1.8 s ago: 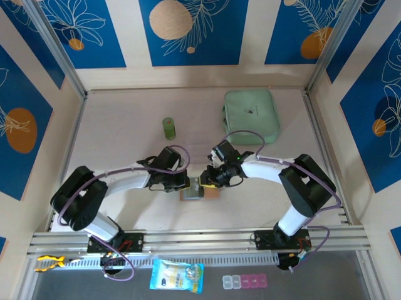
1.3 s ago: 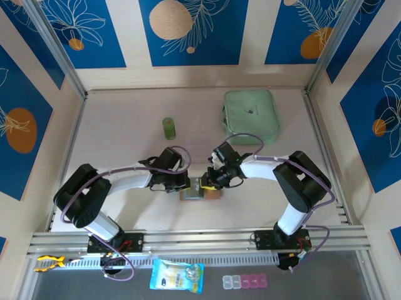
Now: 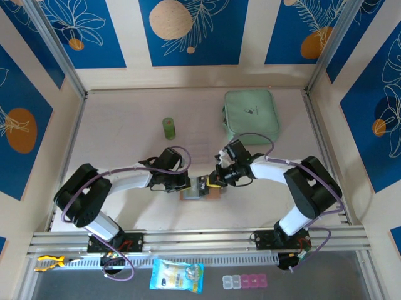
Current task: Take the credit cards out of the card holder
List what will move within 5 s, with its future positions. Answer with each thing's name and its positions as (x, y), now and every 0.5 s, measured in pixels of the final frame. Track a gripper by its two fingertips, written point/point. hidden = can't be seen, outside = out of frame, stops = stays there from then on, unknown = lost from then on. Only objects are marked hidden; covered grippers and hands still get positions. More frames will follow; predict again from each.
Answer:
black credit card: (203, 186) (204, 170) (204, 157) (202, 157) stops
robot's left gripper: (189, 187)/(189, 187) (189, 187)/(189, 187) (186, 184)/(186, 184) (171, 185)/(171, 185) (165, 185)/(166, 185) (165, 187)/(166, 187) (167, 188)/(168, 187) (177, 183)/(177, 183) (182, 187)/(182, 187) stops
robot's right gripper: (209, 184)/(209, 184) (210, 172)/(211, 172) (209, 152)/(209, 152) (203, 141)/(203, 141) (203, 151)/(203, 150) (201, 157)/(201, 156) (200, 150)/(200, 147) (198, 157)/(199, 156) (197, 176)/(199, 176) (193, 184)/(199, 185) (192, 186)/(197, 187)

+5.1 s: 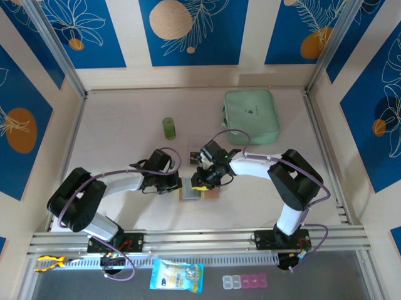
robot's left gripper: (181, 187)/(181, 187) (180, 187)/(180, 187) (180, 184)/(180, 184) (186, 183)/(190, 181) (189, 185)/(192, 184) (191, 185)/(193, 184) (201, 183)/(205, 182) (204, 183)/(210, 180) (193, 178)/(196, 177) (184, 187)/(184, 186) (184, 189)/(184, 189)
robot's right gripper: (193, 187)/(198, 188) (196, 187)/(200, 188) (198, 189)/(202, 190) (198, 189)/(202, 189) (198, 189)/(202, 190) (202, 181)/(206, 182) (211, 177)/(215, 178) (214, 178)/(218, 179) (208, 179)/(212, 180) (197, 186)/(201, 186) (195, 187)/(199, 188)

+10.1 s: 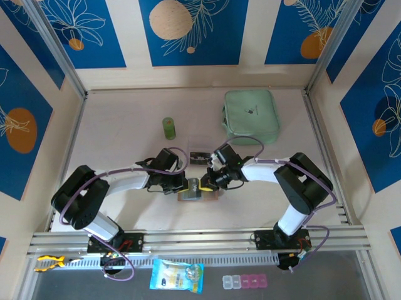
black credit card: (195, 188) (200, 187) (203, 187) (203, 187) (204, 183) (206, 172) (208, 162) (205, 157) (201, 155) (199, 158) (199, 158)
robot's left gripper: (187, 189)/(187, 189) (187, 189)/(187, 189) (187, 189)/(187, 189) (187, 189)/(187, 189) (187, 189)/(187, 189) (187, 188)/(187, 188) (182, 183)/(182, 183) (174, 185)/(174, 185) (171, 186)/(171, 186) (172, 186)/(172, 186) (175, 188)/(175, 188)
robot's right gripper: (201, 187)/(202, 187) (208, 186)/(209, 186) (210, 186)/(211, 186) (208, 186)/(210, 186) (208, 185)/(209, 185) (211, 174)/(211, 174) (213, 161)/(213, 160) (207, 147)/(207, 147) (206, 152)/(206, 152) (207, 152)/(207, 148) (202, 153)/(204, 150)

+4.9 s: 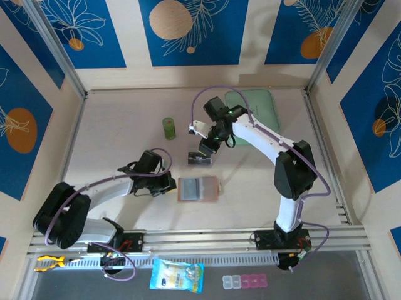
robot's left gripper: (175, 188)/(175, 188) (178, 191)/(178, 191) (180, 193)/(180, 193) (182, 190)/(182, 190) (181, 191)/(181, 191) (181, 191)/(181, 191) (180, 191)/(180, 191) (179, 190)/(179, 190) (181, 184)/(183, 183) (186, 185)/(190, 183) (187, 186)/(190, 185)
robot's right gripper: (202, 151)/(204, 148) (201, 170)/(203, 169) (198, 178)/(200, 179) (193, 182)/(198, 183) (192, 184)/(197, 185) (192, 188)/(196, 189) (194, 188)/(199, 190) stops

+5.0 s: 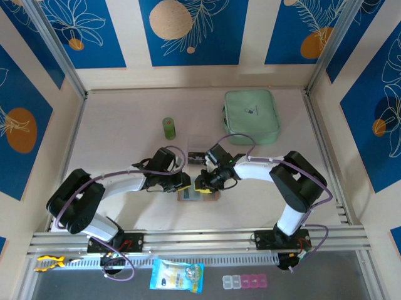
robot's left gripper: (187, 186)/(190, 185) (190, 186)/(193, 185) (198, 186)/(205, 183) (203, 185)/(211, 182) (198, 180)/(204, 178) (182, 187)/(186, 185) (181, 189)/(184, 188) stops
robot's right gripper: (197, 189)/(201, 190) (198, 183)/(203, 184) (210, 176)/(215, 177) (215, 176)/(220, 178) (212, 178)/(217, 179) (199, 182)/(203, 184) (195, 184)/(198, 185) (194, 187)/(198, 188) (194, 188)/(198, 189) (194, 188)/(198, 189) (197, 188)/(202, 189)

